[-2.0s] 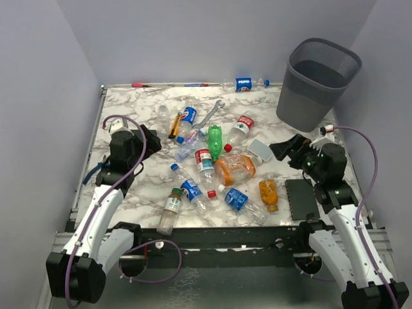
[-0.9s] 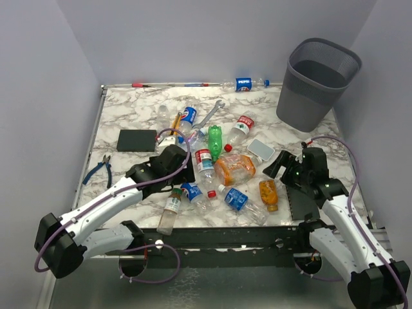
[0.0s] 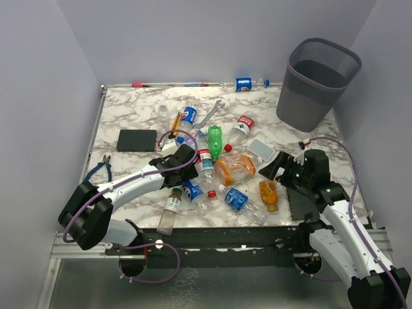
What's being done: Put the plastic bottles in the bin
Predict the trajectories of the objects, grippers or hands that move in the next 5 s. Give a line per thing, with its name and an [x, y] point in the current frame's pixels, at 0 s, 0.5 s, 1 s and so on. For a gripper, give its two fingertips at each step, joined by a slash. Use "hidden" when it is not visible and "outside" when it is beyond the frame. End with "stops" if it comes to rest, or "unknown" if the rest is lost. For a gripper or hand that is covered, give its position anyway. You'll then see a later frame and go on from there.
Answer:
clear bottle with blue label and blue cap: [193, 191] [194, 191] [197, 170] [205, 163] [211, 174] [210, 181] [211, 182] [228, 165] [277, 113] [326, 61] [320, 72]
robot's left gripper: [177, 180]/[193, 173] [180, 180]/[192, 176] [183, 152]/[193, 149] [201, 143]/[209, 147] [215, 155]/[219, 164] [215, 161]/[219, 171] [215, 162]/[218, 171] [188, 140]/[206, 155] [152, 145]/[174, 147] [147, 146]/[170, 146] [149, 147]/[171, 146]
robot's right gripper: [260, 171]/[275, 178] [255, 170]/[268, 174] [257, 151]/[270, 152] [244, 136]/[253, 134] [222, 137]/[234, 131] [219, 144]/[226, 139] [217, 148]/[218, 147] [240, 113]/[244, 112] [348, 15]/[356, 20] [356, 35]/[361, 40] [325, 48]/[344, 63]

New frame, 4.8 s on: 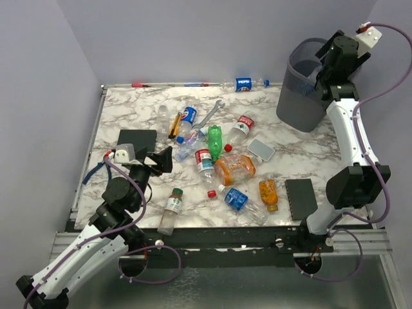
clear bottle with blue label and blue cap: [320, 72] hidden hidden [313, 98] stops
clear bottle with white label and green cap: [171, 212] [171, 212] [171, 212] [171, 212] [171, 212] [170, 212] [172, 210] [189, 189] [203, 172] [204, 175] [206, 173]
robot's left gripper: [148, 146]/[171, 146] [151, 148]/[174, 147] [151, 151]/[174, 149] [160, 174]/[183, 170] [159, 196]/[183, 194] [163, 205]/[186, 203] [170, 208]/[181, 206] [190, 159]/[201, 163] [204, 170]/[212, 179] [208, 169]/[216, 180] [208, 169]/[216, 179]
robot's right gripper: [331, 47]/[348, 60] [314, 37]/[335, 51] [247, 124]/[260, 126] [248, 164]/[259, 164] [250, 170]/[261, 168] [250, 172]/[262, 171] [249, 173]/[261, 172] [247, 151]/[257, 147] [210, 150]/[222, 141] [197, 160]/[209, 151] [202, 163]/[211, 157]

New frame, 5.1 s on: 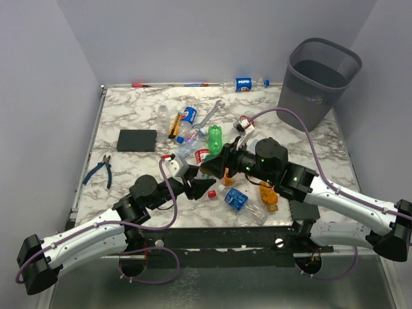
clear bottle with white label and green cap: [207, 172] [216, 164] [226, 156] [302, 98] [300, 68] [328, 65] [327, 73] hidden hidden [317, 101] [317, 101]
robot's left gripper: [208, 169]/[216, 179] [205, 164]/[218, 180] [188, 154]/[207, 168] [163, 148]/[186, 151] [167, 150]/[190, 154] [165, 151]/[188, 154] [165, 151]/[189, 154] [166, 152]/[189, 155] [175, 152]/[199, 158] [188, 173]/[210, 177] [190, 170]/[211, 169]
robot's right gripper: [203, 163]/[211, 158] [203, 161]/[209, 157] [229, 140]/[237, 137] [320, 80]/[333, 82] [312, 27]/[327, 30] [346, 39]/[355, 47] [350, 55]/[356, 64] [334, 49]/[348, 66] [278, 81]/[294, 83] [257, 165]/[271, 170] [256, 163]/[269, 167]

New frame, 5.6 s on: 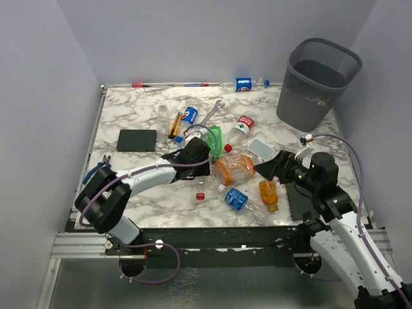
clear bottle with red-teal label and red cap: [201, 170] [196, 137] [186, 126] [182, 123] [205, 123] [227, 147] [217, 152] [208, 157] [203, 161] [204, 163] [222, 170]
robot's left gripper: [196, 170]/[208, 169] [197, 140]/[203, 137] [191, 129]/[193, 124] [185, 127]/[187, 123] [158, 113]/[181, 113] [176, 126]/[192, 151] [197, 147]/[201, 172] [201, 148]/[203, 167] [202, 148]/[204, 164] [201, 148]/[205, 162] [232, 170]/[237, 183]
robot's right gripper: [254, 166]/[267, 168] [245, 161]/[254, 157] [206, 167]/[216, 160] [198, 153]/[201, 151] [224, 149]/[228, 147] [242, 170]/[248, 168] [226, 172]/[231, 170] [225, 173]/[230, 170] [223, 177]/[228, 174] [221, 167]/[235, 157] [243, 150]/[254, 133]

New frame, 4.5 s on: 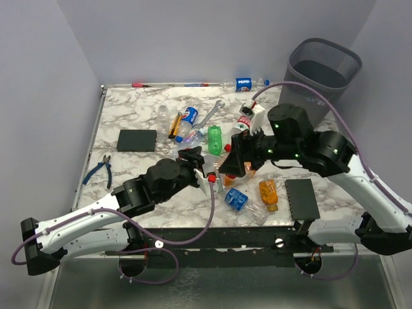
clear bottle with red-teal label and red cap: [203, 163] [221, 170] [229, 175] [251, 143] [286, 86] [313, 49] [319, 69] [316, 93] stops
robot's left gripper: [201, 148]/[205, 161] [230, 169]/[236, 182] [241, 181]/[245, 192] [231, 166]/[243, 185] [163, 149]/[186, 155] [146, 156]/[167, 156] [145, 157]/[167, 156] [150, 157]/[173, 156] [168, 159]/[193, 162] [207, 196]/[226, 199] [222, 204]/[241, 194]
robot's right gripper: [220, 169]/[234, 159] [246, 150]/[256, 133] [222, 148]/[232, 135] [230, 134]/[234, 130] [309, 37]/[319, 39] [352, 4]/[359, 10] [334, 26]/[351, 38] [327, 6]/[344, 19] [253, 134]/[271, 137] [255, 170]/[273, 176] [255, 168]/[272, 174]

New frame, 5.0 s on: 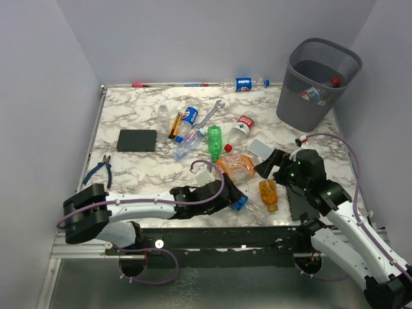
clear bottle with blue label and white cap: [244, 205] [241, 207] [229, 208] [221, 188] [222, 181] [224, 174] [241, 157] [233, 152] [231, 151] stops
robot's left gripper: [224, 203]/[242, 194] [229, 206]/[247, 194] [218, 204]/[230, 197] [212, 176]/[224, 179] [219, 168]/[229, 181] [221, 162]/[231, 174] [208, 159]/[223, 178] [232, 173]/[246, 193] [231, 173]/[240, 186] [232, 175]/[241, 187] [232, 177]/[241, 190]
robot's right gripper: [256, 167]/[273, 173] [261, 165]/[278, 171] [261, 167]/[278, 173] [246, 169]/[257, 166] [233, 184]/[235, 175] [219, 186]/[220, 180] [233, 166]/[235, 161] [224, 163]/[226, 158] [230, 168]/[232, 155] [245, 114]/[255, 106] [229, 120]/[235, 117]

